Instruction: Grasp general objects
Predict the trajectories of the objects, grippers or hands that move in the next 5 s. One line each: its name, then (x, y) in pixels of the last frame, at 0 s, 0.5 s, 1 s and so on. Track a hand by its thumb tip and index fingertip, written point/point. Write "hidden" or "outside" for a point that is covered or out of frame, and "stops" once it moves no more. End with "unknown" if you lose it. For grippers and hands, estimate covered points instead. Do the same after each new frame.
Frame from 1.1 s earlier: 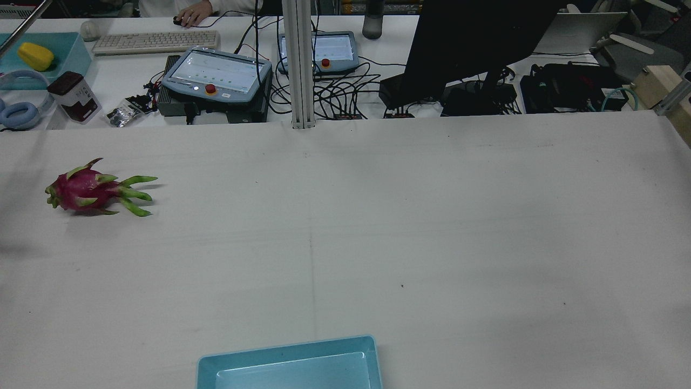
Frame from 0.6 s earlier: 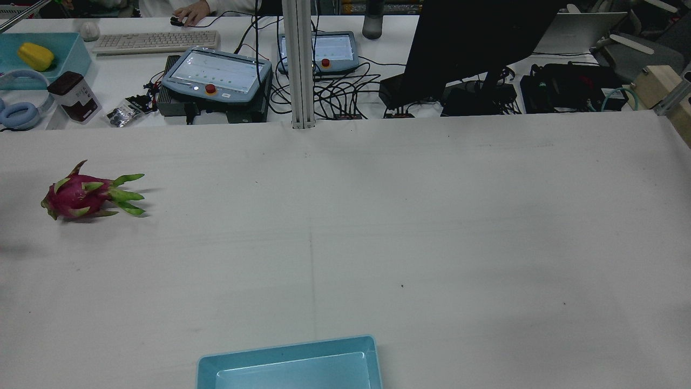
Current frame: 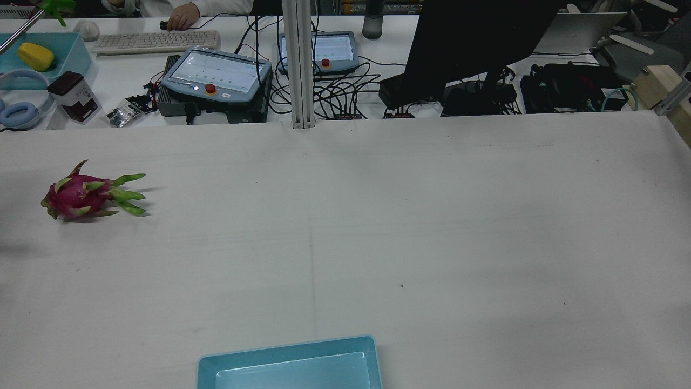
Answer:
robot hand: outside outside outside outside (66, 229)/(74, 123) (69, 231)/(76, 128) (76, 234)/(80, 137) (83, 237)/(83, 149) (92, 242)/(84, 163) (96, 242)/(82, 169) (95, 237)/(77, 167)

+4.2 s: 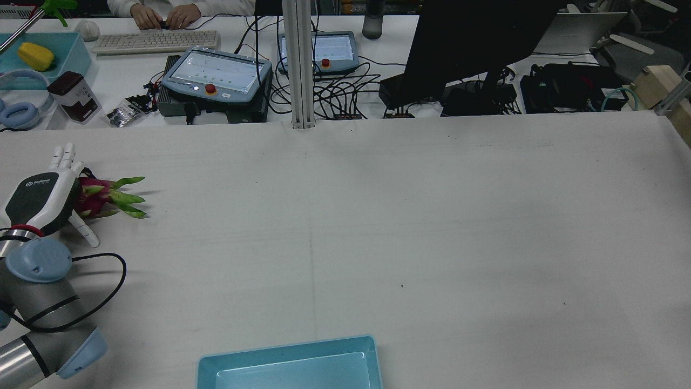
pink dragon fruit: (89, 198) (86, 196) (83, 194) (80, 191) (102, 160) (146, 155) (185, 195) (221, 244) (248, 287) (271, 329) (294, 370)
robot hand: (96, 244)/(85, 170) (95, 240)/(80, 168) (95, 235)/(75, 167) (94, 230)/(69, 165) (126, 191)/(90, 127) (157, 194)/(149, 121) (178, 243)/(197, 166) (196, 301)/(241, 222) (214, 334)/(271, 270) (232, 357)/(295, 315) (250, 381)/(319, 361)

